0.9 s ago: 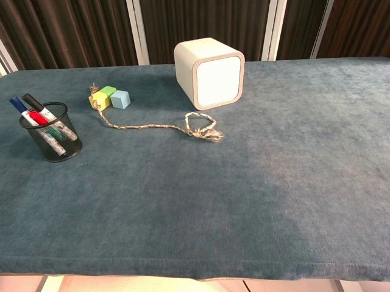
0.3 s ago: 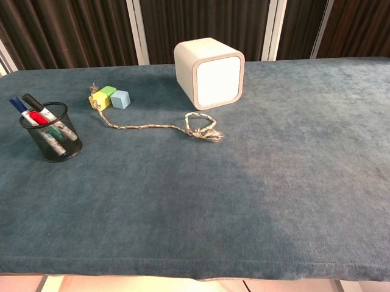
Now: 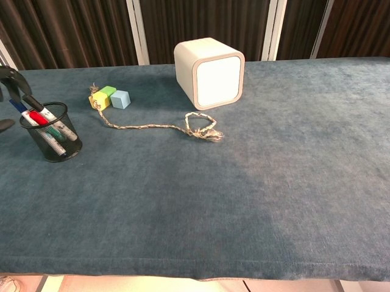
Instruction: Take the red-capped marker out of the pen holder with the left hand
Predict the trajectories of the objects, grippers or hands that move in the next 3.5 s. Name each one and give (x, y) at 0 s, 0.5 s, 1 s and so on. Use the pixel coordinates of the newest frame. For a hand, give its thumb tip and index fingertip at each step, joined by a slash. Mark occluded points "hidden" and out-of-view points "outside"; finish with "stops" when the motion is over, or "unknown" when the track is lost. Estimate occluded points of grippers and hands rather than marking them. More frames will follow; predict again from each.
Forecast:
red-capped marker: (48, 127) (48, 127) (48, 127) (44, 120) (18, 89) (59, 71) (136, 105) (176, 142)
left robot hand: (13, 122)/(30, 94) (36, 125)/(48, 102) (39, 123)/(44, 111) (39, 120)/(44, 113) outside (38, 62)/(46, 52) (130, 98)/(128, 89) (135, 108)/(143, 61)

